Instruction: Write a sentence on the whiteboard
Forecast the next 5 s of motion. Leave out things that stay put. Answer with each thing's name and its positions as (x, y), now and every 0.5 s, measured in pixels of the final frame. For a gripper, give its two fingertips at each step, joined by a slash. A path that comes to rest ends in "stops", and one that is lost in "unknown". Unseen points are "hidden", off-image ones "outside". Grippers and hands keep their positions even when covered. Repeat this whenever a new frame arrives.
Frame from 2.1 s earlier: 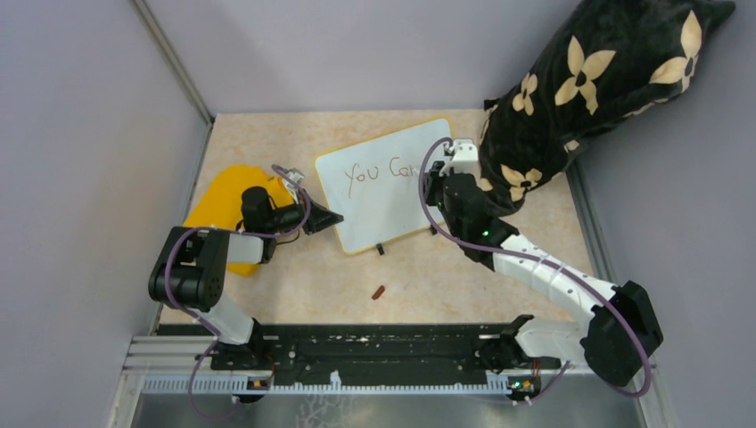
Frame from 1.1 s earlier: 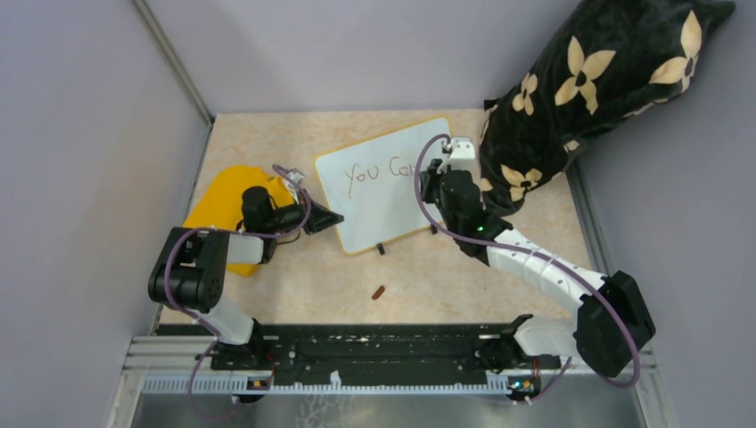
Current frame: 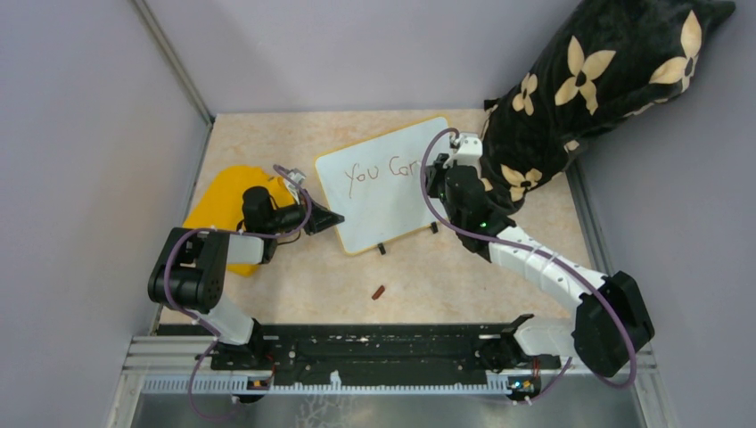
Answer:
white marker pen: (432, 173) (435, 178) (416, 199) (396, 219) (385, 229) (379, 228) (377, 225) (376, 226) (376, 227) (378, 232) (379, 234)
robot's right gripper: (428, 167)/(431, 167) (432, 174)/(435, 175) (437, 168)/(440, 168) (397, 213)/(400, 212) (381, 228)/(383, 227) (374, 223)/(377, 221) (372, 220)/(375, 219) (373, 221)/(375, 220) (373, 224)/(376, 222) (377, 231)/(380, 230) (378, 234)/(381, 233)

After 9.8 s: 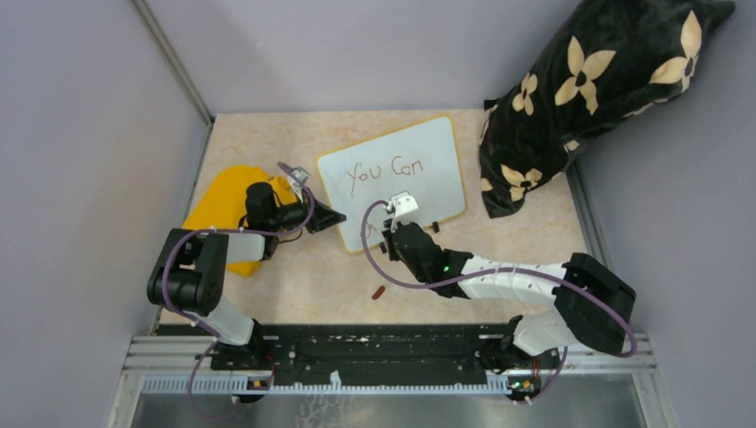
white marker pen: (387, 232) (393, 227) (389, 224) (385, 221) (386, 223) (401, 219) (417, 202) (408, 206) (405, 209) (404, 212) (405, 218)
robot's right gripper: (386, 232)/(389, 231) (391, 226)/(394, 225) (388, 220)/(391, 219) (383, 223)/(386, 222) (383, 226)/(386, 225) (396, 218)/(399, 217) (414, 196)/(417, 196) (402, 204)/(405, 203) (401, 209)/(404, 208) (401, 210)/(404, 210) (402, 221)/(405, 220)

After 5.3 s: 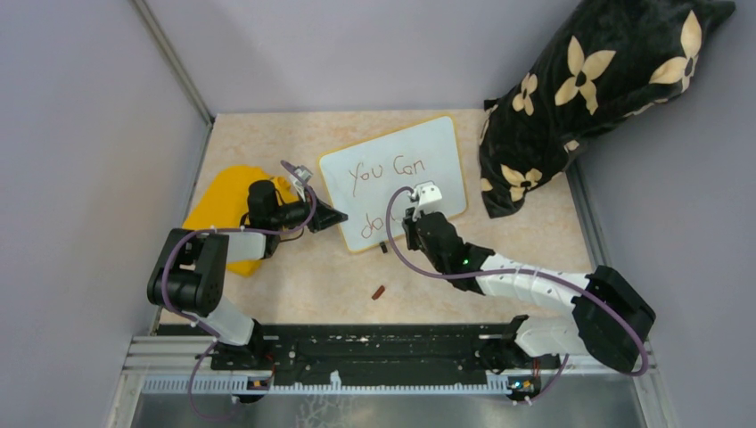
white marker pen: (406, 221) (406, 221) (405, 220) (406, 220) (409, 219) (414, 212) (412, 208) (411, 206) (413, 209) (416, 215) (417, 219)
robot's right gripper: (405, 222)/(407, 221) (408, 219)/(411, 218) (401, 218)/(404, 218) (401, 221)/(404, 220) (405, 218)/(408, 218) (412, 209)/(414, 209) (408, 205)/(411, 205) (409, 202)/(412, 202) (408, 203)/(411, 203) (414, 218)/(416, 218) (414, 222)/(417, 221)

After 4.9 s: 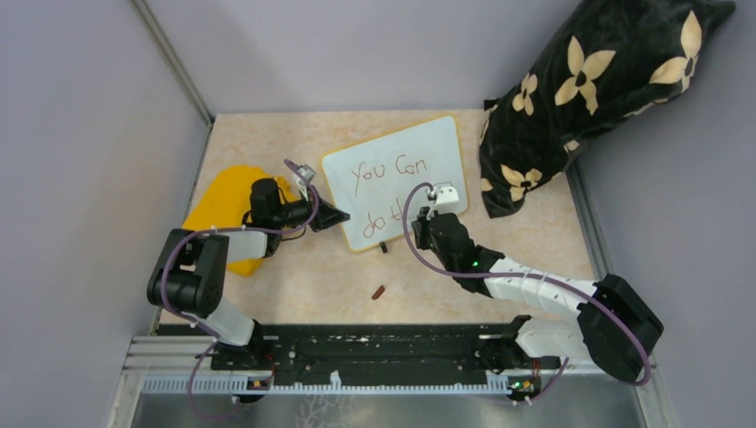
white marker pen: (417, 220) (417, 217) (418, 213) (418, 208) (420, 208) (422, 214) (427, 216) (431, 209) (428, 204) stops
robot's right gripper: (414, 222)/(417, 221) (413, 217)/(416, 216) (411, 211)/(414, 211) (415, 207)/(418, 207) (418, 208)/(421, 208) (420, 216)/(423, 216) (426, 213)/(429, 213) (426, 204)/(429, 204) stops

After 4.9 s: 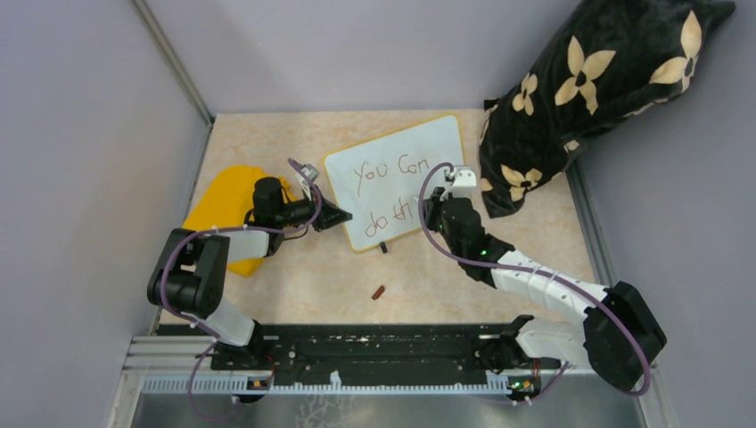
robot's right gripper: (424, 200)/(427, 200) (425, 201)/(428, 201) (424, 200)/(428, 200) (425, 203)/(428, 203) (426, 204)/(429, 204) (428, 206)/(430, 206) (430, 215)/(433, 215) (436, 208)/(439, 208) (438, 200)/(441, 200) stops

